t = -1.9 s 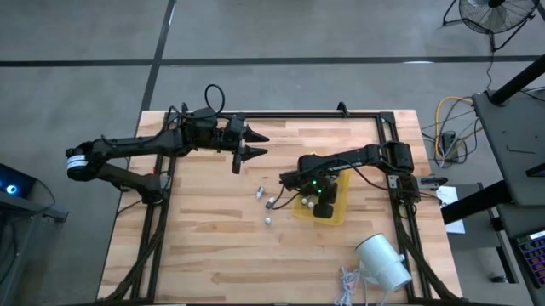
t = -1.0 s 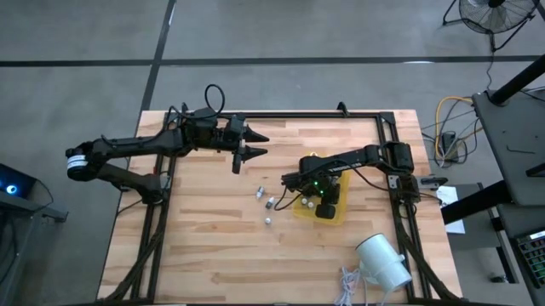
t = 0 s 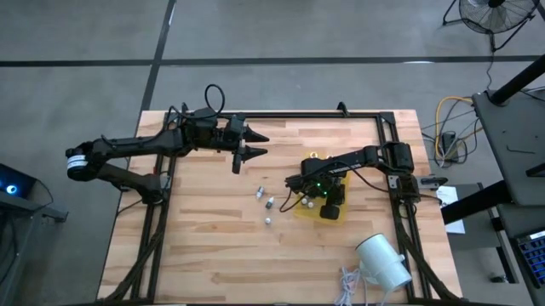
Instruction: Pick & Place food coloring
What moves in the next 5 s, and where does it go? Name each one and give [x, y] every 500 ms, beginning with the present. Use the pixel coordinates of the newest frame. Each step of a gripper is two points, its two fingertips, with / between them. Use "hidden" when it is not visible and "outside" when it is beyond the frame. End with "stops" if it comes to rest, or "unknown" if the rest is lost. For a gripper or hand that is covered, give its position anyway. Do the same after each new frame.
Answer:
robot's left gripper: [269, 141]/[269, 150] [269, 141]/[269, 150] [269, 141]/[269, 150] [269, 141]/[269, 150] [252, 150]/[252, 151] [242, 152]/[242, 152] [242, 153]/[242, 153] [242, 153]/[242, 153] [238, 153]/[238, 153] [238, 149]/[238, 149] [238, 146]/[238, 146]
robot's right gripper: [343, 203]/[344, 202] [343, 203]/[343, 202] [343, 205]/[344, 200] [328, 204]/[330, 198] [291, 201]/[291, 194] [285, 202]/[285, 195] [278, 204]/[277, 197] [277, 210]/[274, 203] [274, 215]/[272, 208] [268, 219]/[265, 212] [268, 225]/[265, 218]

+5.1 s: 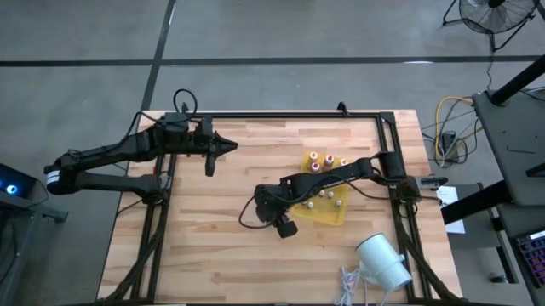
small white-capped food coloring bottle: hidden hidden hidden hidden hidden hidden [286, 197] [304, 191] [316, 191] [326, 193] [336, 194]
robot's right gripper: [268, 225]/[265, 218] [269, 226]/[265, 220] [268, 224]/[266, 221] [269, 222]/[268, 220] [265, 211]/[264, 209] [272, 206]/[272, 204] [281, 196]/[280, 194] [300, 184]/[300, 181] [320, 178]/[319, 176] [334, 181]/[334, 178] [335, 194]/[336, 192]

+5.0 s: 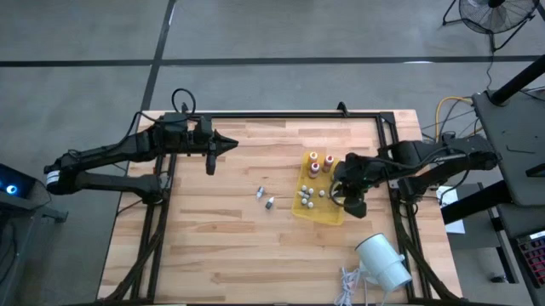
robot's right gripper: [335, 194]/[336, 192] [333, 202]/[333, 200] [330, 203]/[330, 201] [327, 201]/[328, 199] [330, 204]/[330, 202] [332, 211]/[332, 209] [334, 210]/[335, 209] stops

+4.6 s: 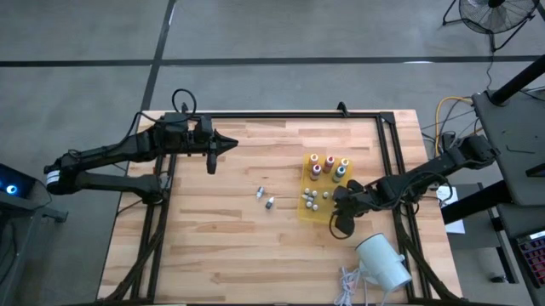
robot's left gripper: [239, 143]/[239, 143] [239, 142]/[239, 142] [238, 142]/[238, 142] [239, 142]/[239, 142] [243, 144]/[245, 150] [243, 152]/[244, 160] [246, 159]/[247, 169] [251, 158]/[255, 166] [254, 162]/[261, 167] [261, 178]/[256, 186] [269, 179]/[260, 185]
robot's right gripper: [333, 213]/[334, 208] [331, 212]/[332, 206] [318, 204]/[319, 197] [313, 193]/[315, 187] [312, 193]/[316, 182] [311, 187]/[316, 176] [311, 187]/[316, 175] [311, 187]/[316, 175] [312, 187]/[317, 176] [314, 188]/[318, 176] [315, 192]/[318, 180]

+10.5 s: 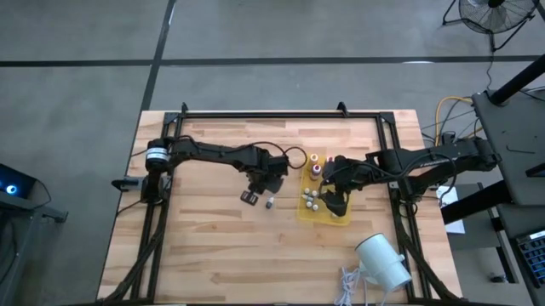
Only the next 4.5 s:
small blue food coloring bottle: hidden hidden [295, 141] [301, 141] [301, 144] [301, 143] [300, 147] [299, 150] [298, 154] [296, 157]
robot's left gripper: [263, 187]/[261, 189] [283, 164]/[282, 168] [296, 142]/[295, 146] [302, 141]/[301, 145] [302, 143]/[302, 147] [303, 143]/[302, 147] [301, 147]/[300, 151] [301, 149]/[300, 152] [298, 158]/[297, 161] [298, 159]/[296, 162]
robot's right gripper: [318, 197]/[321, 186] [312, 179]/[314, 166] [314, 159]/[316, 143] [312, 155]/[315, 139] [307, 154]/[310, 139] [304, 152]/[308, 136] [301, 153]/[304, 140] [310, 156]/[311, 143] [309, 159]/[306, 144] [302, 165]/[298, 151]

